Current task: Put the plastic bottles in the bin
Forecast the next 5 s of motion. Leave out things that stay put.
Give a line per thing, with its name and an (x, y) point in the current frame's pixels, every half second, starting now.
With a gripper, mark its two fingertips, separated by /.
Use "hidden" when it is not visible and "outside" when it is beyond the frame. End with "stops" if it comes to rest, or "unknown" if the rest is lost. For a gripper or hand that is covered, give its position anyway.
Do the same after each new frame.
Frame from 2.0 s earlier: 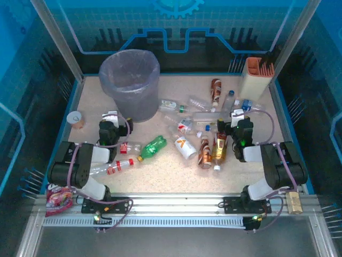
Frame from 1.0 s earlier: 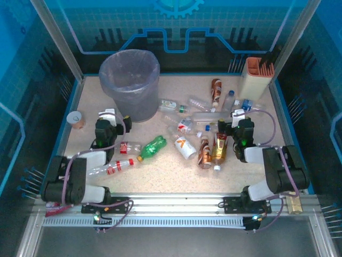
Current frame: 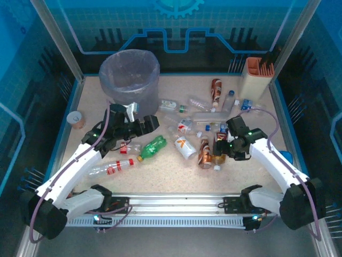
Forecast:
gold and red labelled bottle: (220, 150) (211, 141) (202, 132) (193, 124) (183, 120) (179, 104) (139, 60) (132, 61) (135, 74) (137, 84) hidden
robot's left gripper: (145, 128)/(158, 122) (148, 125)/(161, 119) (158, 122)/(169, 115) (178, 122)/(187, 116) (181, 120)/(189, 116) (180, 108)/(188, 105) (131, 54)/(141, 50) (126, 59)/(136, 57) (130, 79)/(139, 80) (132, 92)/(142, 93) (130, 92)/(146, 93)
robot's right gripper: (217, 153)/(232, 155) (216, 157)/(228, 159) (218, 149)/(228, 151) (193, 137)/(200, 137) (183, 133)/(188, 133) (186, 123)/(196, 123) (203, 127)/(218, 128) (208, 138)/(225, 138) (207, 148)/(226, 150) (201, 159)/(216, 160) (202, 162)/(213, 163)

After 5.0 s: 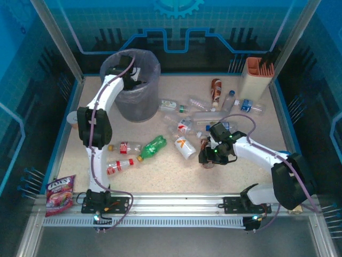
brown coffee bottle: (206, 153) (209, 148) (199, 122) (175, 115) (173, 114) (172, 112) (137, 69) (135, 73) (132, 77) (131, 80) hidden
robot's left gripper: (130, 92)/(146, 92) (122, 70)/(141, 71) (135, 81)/(154, 81) (170, 103)/(181, 97) (171, 99)/(177, 97) (169, 97)/(174, 94) (128, 53)/(135, 50) (118, 54)/(125, 52) (126, 68)/(132, 68) (135, 87)/(141, 87) (132, 90)/(146, 91)
robot's right gripper: (202, 162)/(213, 163) (206, 158)/(215, 158) (198, 136)/(206, 135) (176, 128)/(180, 125) (174, 128)/(177, 125) (188, 117)/(195, 114) (202, 126)/(212, 128) (205, 130)/(217, 132) (208, 132)/(222, 135) (215, 129)/(229, 134) (229, 130)/(242, 141)

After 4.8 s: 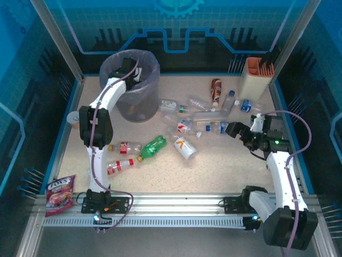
water bottle with blue label and blue cap: (222, 127) (222, 127) (222, 127) (222, 127) (222, 128) (223, 127) (226, 120) (211, 120) (195, 124) (195, 124) (171, 88)
robot's left gripper: (134, 90)/(143, 91) (130, 90)/(147, 91) (122, 69)/(141, 72) (135, 73)/(157, 81) (152, 116)/(171, 123) (154, 117)/(172, 121) (163, 119)/(180, 124) (184, 124)/(198, 129) (194, 127)/(202, 128) (195, 128)/(201, 128) (175, 96)/(182, 96)
robot's right gripper: (227, 129)/(239, 138) (232, 131)/(245, 143) (236, 127)/(245, 142) (229, 122)/(234, 137) (228, 120)/(231, 134) (229, 123)/(231, 134) (235, 111)/(239, 121) (203, 110)/(209, 113) (193, 114)/(198, 117) (196, 109)/(203, 114) (210, 117)/(220, 123)

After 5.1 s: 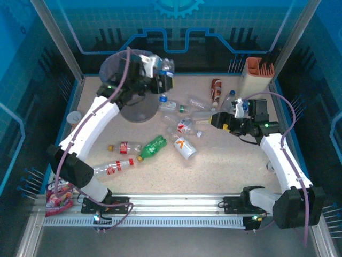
water bottle with blue label and blue cap: (166, 79) (130, 51) (134, 71) hidden hidden hidden hidden hidden hidden hidden hidden
bottle with white and orange label: (182, 144) (182, 144) (182, 144) (182, 144) (182, 144) (182, 144) (182, 144) (183, 143) (181, 120) (177, 118) (175, 117)
robot's left gripper: (166, 83)/(173, 83) (128, 55)/(137, 54) (131, 77)/(139, 77) (134, 94)/(141, 95) (130, 97)/(146, 99) (120, 68)/(140, 71) (112, 90)/(134, 89) (135, 123)/(149, 116) (160, 118)/(170, 109) (175, 116)/(181, 108) (175, 116)/(181, 109)
robot's right gripper: (210, 121)/(221, 126) (213, 130)/(227, 135) (215, 132)/(229, 136) (219, 130)/(234, 137) (220, 130)/(236, 138) (188, 151)/(202, 144) (181, 156)/(193, 148) (182, 154)/(191, 148) (181, 136)/(190, 131) (174, 133)/(182, 129) (175, 132)/(187, 127)

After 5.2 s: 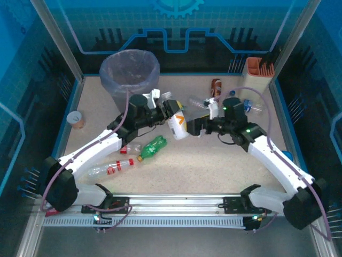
bottle with white and orange label: (175, 117) (153, 78) (132, 50) (136, 69) (138, 77) hidden hidden hidden hidden hidden hidden
green soda bottle: (153, 148) (153, 148) (153, 148) (153, 148) (153, 148) (153, 148) (153, 148) (153, 148) (153, 148) (156, 150) (160, 146)
robot's left gripper: (174, 112)/(181, 106) (145, 62)/(155, 60) (125, 40)/(139, 37) (133, 69)/(145, 68) (138, 83)/(149, 82) (135, 82)/(152, 81) (109, 55)/(132, 57) (137, 115)/(156, 124) (145, 143)/(162, 150) (152, 148)/(166, 155) (157, 146)/(167, 151)
robot's right gripper: (185, 125)/(197, 121) (201, 129)/(213, 130) (202, 133)/(214, 135) (205, 138)/(218, 140) (207, 139)/(222, 142) (213, 136)/(228, 142) (213, 134)/(227, 141) (220, 128)/(233, 136) stops

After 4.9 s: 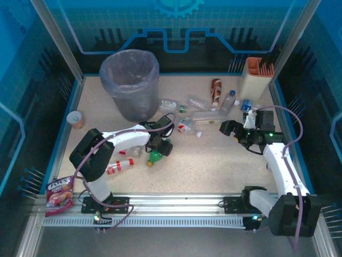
green soda bottle: (159, 152) (164, 124) (159, 94) (128, 60) (131, 64) (129, 79) (126, 84) (123, 86) stops
robot's left gripper: (156, 146)/(166, 151) (160, 139)/(169, 143) (157, 82)/(168, 85) (119, 51)/(129, 49) (127, 62)/(136, 62) (133, 84)/(140, 84) (127, 73)/(145, 72) (105, 59)/(127, 57) (100, 134)/(117, 121) (110, 170)/(118, 152) (113, 174)/(117, 158)

